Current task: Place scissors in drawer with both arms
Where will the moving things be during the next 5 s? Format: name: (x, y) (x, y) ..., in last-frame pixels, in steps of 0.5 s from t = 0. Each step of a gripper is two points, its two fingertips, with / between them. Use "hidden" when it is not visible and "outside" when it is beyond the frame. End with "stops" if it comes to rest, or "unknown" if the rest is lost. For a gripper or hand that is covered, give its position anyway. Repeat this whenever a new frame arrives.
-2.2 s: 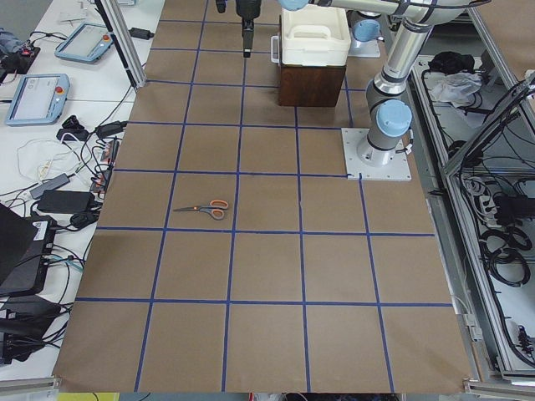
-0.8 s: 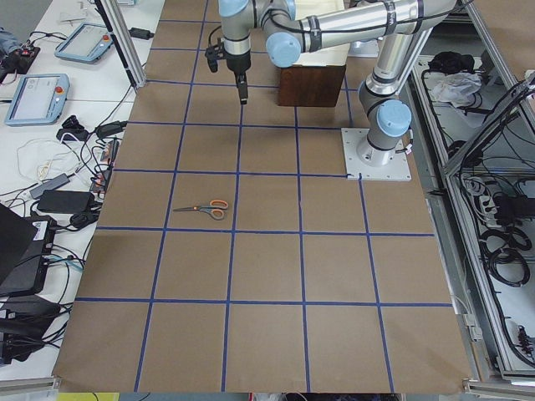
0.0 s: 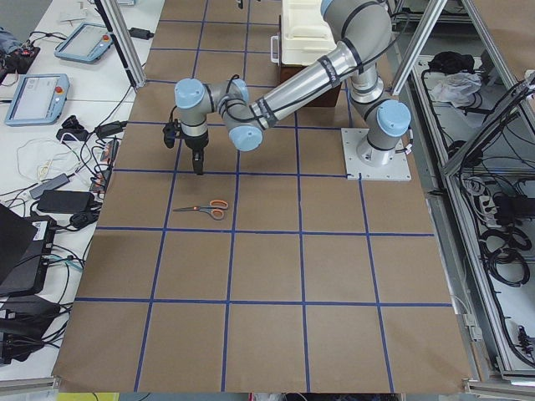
orange-handled scissors: (206, 209) (206, 209) (206, 209) (207, 209) (208, 208) (208, 203) (209, 189) (209, 175) (215, 153) (232, 114) (240, 91)
robot's left gripper: (202, 173)/(202, 154) (196, 200)/(199, 181) (201, 213)/(205, 193) (203, 216)/(205, 198) (204, 213)/(205, 204) (204, 211)/(205, 203) (203, 209)/(204, 202) (202, 199)/(203, 192) (206, 154)/(209, 147) (226, 112)/(234, 108) (237, 75)/(246, 74)
robot's right gripper: (242, 8)/(258, 1) (243, 29)/(261, 22) (245, 40)/(264, 34) (249, 51)/(268, 45) (253, 55)/(271, 48) (255, 55)/(273, 47) (256, 55)/(274, 47) (258, 57)/(276, 49) (259, 58)/(277, 50) stops

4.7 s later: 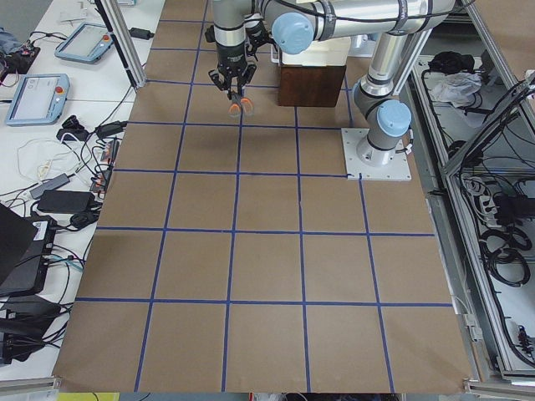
orange-handled scissors: (238, 100) (241, 86) (244, 72) (245, 61) (242, 61) (240, 60) (240, 61) (241, 63) (245, 59) (248, 54) (249, 53)
wooden drawer with white handle: (297, 53) (296, 53) (294, 53) (292, 53) (286, 53) (280, 53) (274, 53) (268, 53) (264, 53) stops
robot's left gripper: (231, 98)/(240, 95) (242, 67)/(251, 66) (246, 58)/(255, 58) (241, 58)/(249, 57) (234, 57)/(243, 57) (235, 57)/(243, 57) (234, 61)/(243, 61) (236, 62)/(245, 62) (239, 52)/(248, 53) (243, 51)/(251, 51) (245, 49)/(253, 49)
robot's right gripper: (259, 60)/(277, 52) (259, 61)/(276, 52) (257, 61)/(274, 52) (253, 60)/(270, 51) (247, 61)/(264, 52) (240, 60)/(257, 51) (235, 58)/(252, 50) (228, 57)/(245, 49) (223, 57)/(240, 49) (218, 54)/(236, 47) (216, 56)/(233, 49)

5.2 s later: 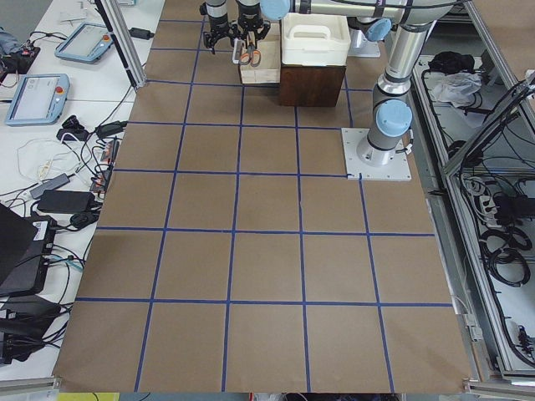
orange-handled scissors: (250, 53) (252, 51) (255, 49) (259, 47) (262, 44) (264, 47) (264, 54) stops
robot's left gripper: (248, 49)/(256, 48) (252, 46)/(259, 46) (252, 44)/(260, 44) (254, 41)/(261, 41) (259, 39)/(266, 39) (263, 41)/(270, 41) (262, 42)/(270, 42) (255, 40)/(275, 39) (248, 34)/(268, 34) (226, 26)/(247, 25) (221, 34)/(238, 26)
robot's right gripper: (215, 54)/(233, 47) (215, 43)/(232, 35) (215, 17)/(227, 7) (217, 6)/outside outside outside outside outside outside outside outside

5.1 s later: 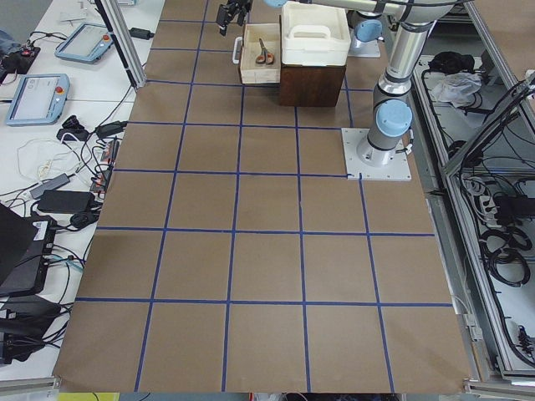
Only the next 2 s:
robot's left gripper: (224, 36)/(239, 26) (247, 49)/(251, 33) (254, 53)/(254, 36) stops

